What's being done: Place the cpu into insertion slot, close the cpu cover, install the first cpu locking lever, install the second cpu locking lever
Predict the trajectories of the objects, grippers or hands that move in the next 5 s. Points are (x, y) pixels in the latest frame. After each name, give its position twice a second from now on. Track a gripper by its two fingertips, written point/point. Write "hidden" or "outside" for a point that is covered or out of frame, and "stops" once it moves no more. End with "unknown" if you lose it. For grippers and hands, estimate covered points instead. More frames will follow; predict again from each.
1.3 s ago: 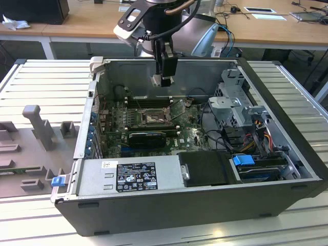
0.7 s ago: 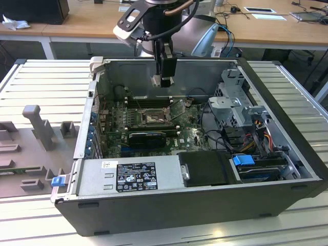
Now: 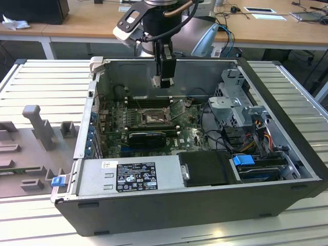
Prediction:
silver CPU chip: (162, 82) (162, 82) (162, 83) (162, 83) (162, 84) (162, 84) (162, 85) (162, 85) (162, 86) (162, 88) (162, 90)
gripper: (165, 88)/(162, 77) (165, 89)/(162, 78) (165, 89)/(162, 78) (164, 90)/(162, 79) (164, 90)/(162, 79) (164, 90)/(162, 79) (164, 91)/(162, 80) (164, 91)/(162, 80) (164, 92)/(162, 81) (164, 94)/(162, 83) (163, 97)/(162, 86)

